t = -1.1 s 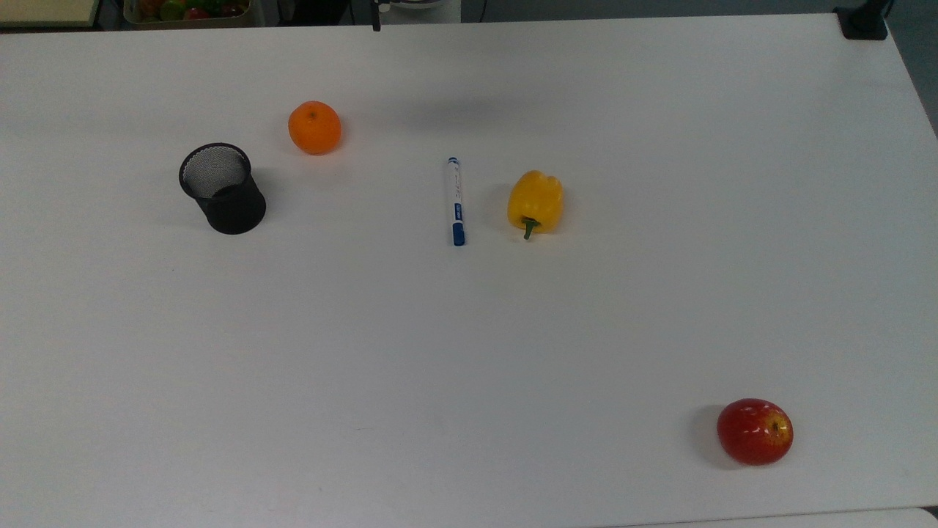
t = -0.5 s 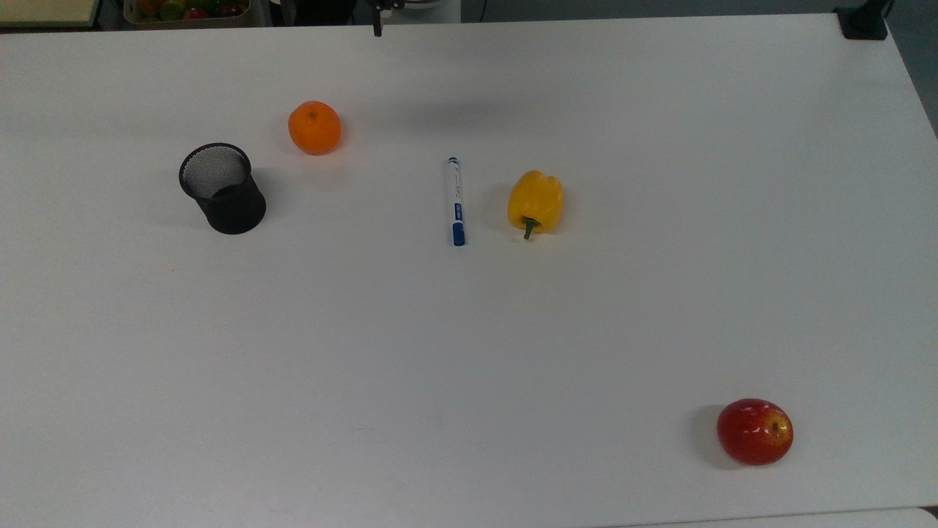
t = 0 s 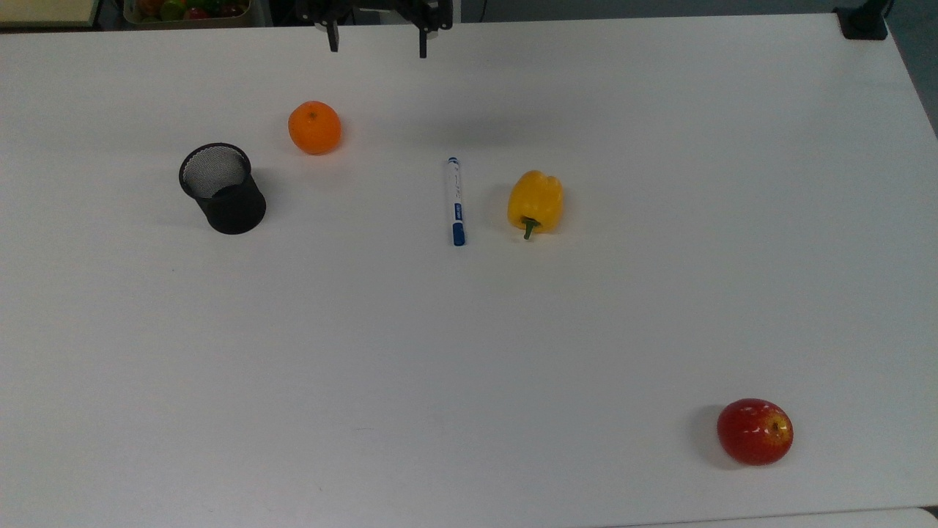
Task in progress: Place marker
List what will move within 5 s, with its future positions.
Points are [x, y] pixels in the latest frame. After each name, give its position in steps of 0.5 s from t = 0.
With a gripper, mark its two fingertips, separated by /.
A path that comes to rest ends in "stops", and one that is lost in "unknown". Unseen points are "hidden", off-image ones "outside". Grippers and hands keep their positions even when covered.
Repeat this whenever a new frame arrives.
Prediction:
white marker with blue cap: [456, 201] [456, 201] [456, 201] [456, 201] [456, 201] [455, 201] [451, 200] [447, 181] [419, 119] [345, 95] [241, 94]
black two-finger gripper: [334, 50]/[424, 57] [372, 89]/[458, 92] [387, 154]/[462, 154] [406, 194]/[475, 191] [418, 219]/[476, 217] [435, 229]/[467, 228] [442, 228]/[459, 228] [436, 210]/[454, 210] [405, 150]/[424, 152] [328, 125]/[347, 130] [220, 118]/[239, 123]

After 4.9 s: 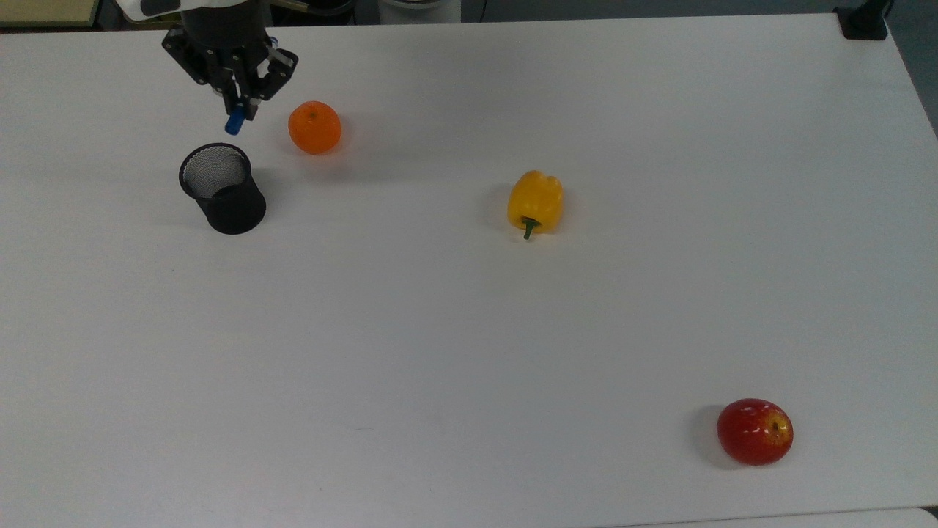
white marker with blue cap: [252, 89] [177, 125] [174, 160] [198, 188] [206, 187] [218, 187] stops
black two-finger gripper: [232, 114]/[251, 119] [153, 144]/[172, 150] [148, 179]/[166, 185] [170, 207]/[188, 213] [174, 206]/[195, 213] [162, 198]/[210, 213] [179, 177]/[261, 198] [270, 146]/[356, 157] [330, 70]/[418, 78] [331, 18]/[421, 25] [328, 16]/[419, 23]

